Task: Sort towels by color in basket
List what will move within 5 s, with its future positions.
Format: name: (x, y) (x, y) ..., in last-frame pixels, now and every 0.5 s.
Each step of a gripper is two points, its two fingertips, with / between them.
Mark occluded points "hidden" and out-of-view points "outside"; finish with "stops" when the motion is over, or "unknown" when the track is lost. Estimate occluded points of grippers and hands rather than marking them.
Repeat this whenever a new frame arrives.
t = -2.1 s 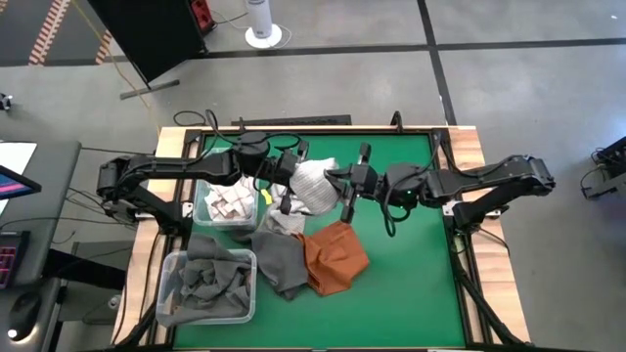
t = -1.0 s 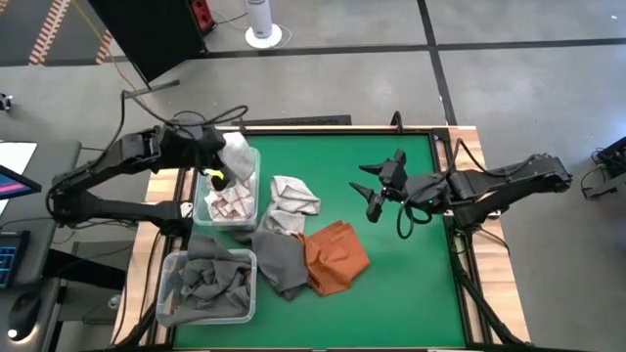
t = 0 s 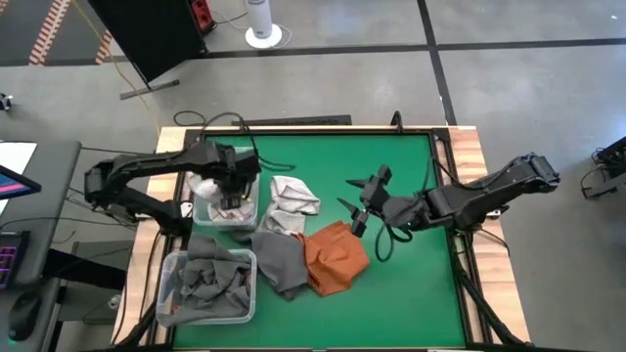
robot's left gripper: (233, 184)/(233, 185) (227, 199)/(227, 201) (226, 181)/(227, 196) (225, 175)/(225, 191) (239, 178)/(239, 192) (236, 188)/(237, 201) (243, 168)/(244, 182) (237, 188)/(238, 200) (242, 163)/(243, 176) (236, 184)/(238, 196) (243, 171)/(244, 184)

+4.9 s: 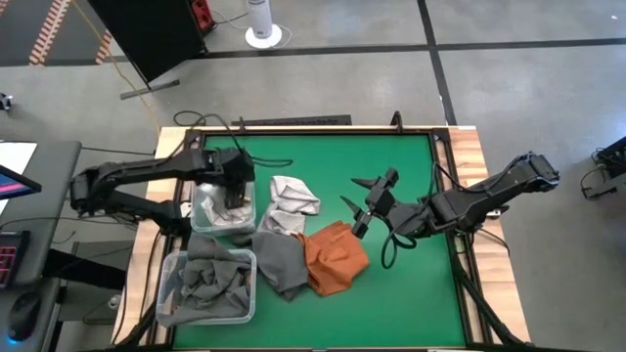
dark gray towel: (277, 262) (277, 262) (277, 262) (277, 262) (277, 262) (277, 262) (278, 254) (281, 233) (284, 213) (285, 200) (285, 198)
robot's left gripper: (242, 175)/(244, 188) (220, 171)/(222, 185) (213, 191)/(215, 203) (214, 177)/(217, 190) (241, 171)/(244, 185) (250, 178)/(252, 192) (256, 170)/(260, 185) (260, 175)/(263, 190) (273, 190)/(271, 207) (281, 190)/(281, 207) (291, 182)/(291, 208)
robot's right gripper: (341, 197)/(351, 180) (341, 198)/(352, 181) (341, 199)/(351, 182) (339, 197)/(350, 181) (315, 199)/(323, 183) (295, 258)/(294, 241) (288, 277)/(286, 259) (285, 257)/(285, 256) (291, 206)/(291, 204) (286, 186)/(286, 184) (275, 188)/(275, 185)

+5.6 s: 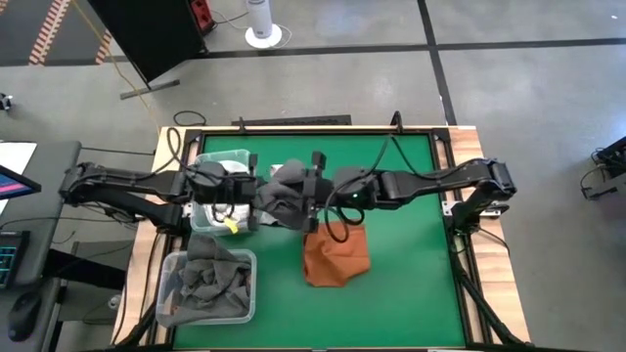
dark gray towel: (285, 196) (263, 222) (241, 249) (223, 270) (217, 272) (217, 275) (215, 272) (214, 270) stops
robot's left gripper: (289, 191)/(289, 192) (236, 221)/(235, 223) (217, 266)/(216, 268) (221, 279)/(220, 281) (222, 281)/(220, 282) (223, 285)/(221, 285) (219, 278)/(212, 282) (215, 269)/(201, 281) (205, 267)/(192, 283) (233, 269)/(220, 282) (232, 277)/(221, 288)
robot's right gripper: (281, 197)/(283, 183) (325, 181)/(332, 164) (328, 187)/(337, 173) (330, 198)/(339, 185) (329, 198)/(339, 185) (329, 200)/(339, 186) stops

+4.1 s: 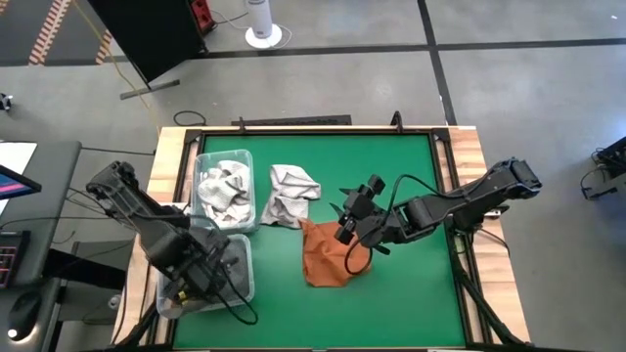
light gray striped towel: (290, 196) (290, 196) (290, 196) (290, 196) (290, 196) (290, 196) (290, 195) (281, 216) (254, 189) (219, 163) (205, 164)
robot's left gripper: (210, 264)/(198, 280) (231, 269)/(218, 282) (231, 277)/(219, 288) (253, 245)/(248, 261) (275, 210)/(274, 224) (282, 204)/(278, 216) (282, 213)/(281, 214) (278, 204)/(278, 205) (226, 156)/(226, 156) (187, 134)/(187, 134) (149, 120)/(149, 120)
robot's right gripper: (330, 204)/(340, 190) (331, 206)/(340, 192) (331, 203)/(340, 190) (333, 204)/(342, 190) (352, 199)/(361, 186) (352, 196)/(361, 184) (354, 193)/(364, 181) (362, 192)/(373, 180) stops

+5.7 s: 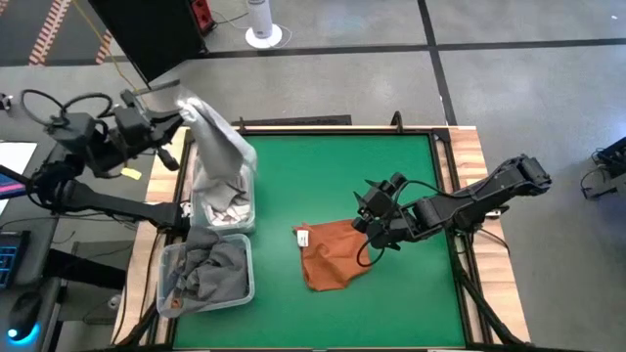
light gray striped towel: (219, 150) (222, 164) (225, 178) (226, 188) (224, 187) (221, 186) (219, 185) (218, 186) (217, 187) (234, 191) (239, 192)
clear basket of light towels: (223, 193) (223, 193) (223, 193) (222, 192) (220, 190) (217, 188) (214, 187) (213, 186) (212, 186) (229, 190) (234, 192)
robot's left gripper: (192, 111)/(192, 111) (199, 173)/(199, 173) (218, 190)/(218, 190) (225, 200)/(225, 200) (226, 202)/(226, 202) (211, 189)/(213, 201) (219, 173)/(221, 186) (230, 175)/(232, 187) (223, 184)/(223, 194) (248, 192)/(247, 201) (250, 190)/(249, 200)

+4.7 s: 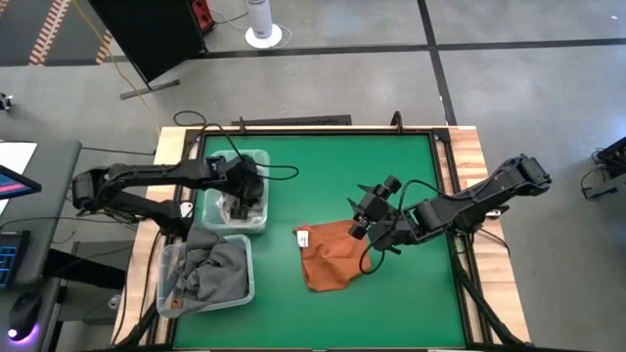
orange towel: (334, 254) (334, 254) (334, 254) (334, 254) (329, 251) (317, 241) (296, 222) (300, 208) (316, 209) (315, 202) (281, 201)
robot's left gripper: (260, 193)/(258, 203) (245, 185)/(244, 197) (241, 174)/(241, 195) (279, 201)/(278, 225) (293, 224)/(290, 249) (286, 223)/(284, 246) (287, 223)/(284, 246) (285, 222)/(282, 245) (273, 192)/(277, 215) (251, 183)/(254, 207) (257, 190)/(257, 215)
robot's right gripper: (347, 199)/(357, 186) (347, 199)/(357, 186) (316, 227)/(321, 212) (315, 248)/(319, 235) (309, 245)/(311, 239) (298, 228)/(298, 228) (275, 207)/(275, 207) (286, 199)/(286, 198) (297, 196)/(298, 195) (309, 188)/(309, 187) (276, 188)/(276, 187)

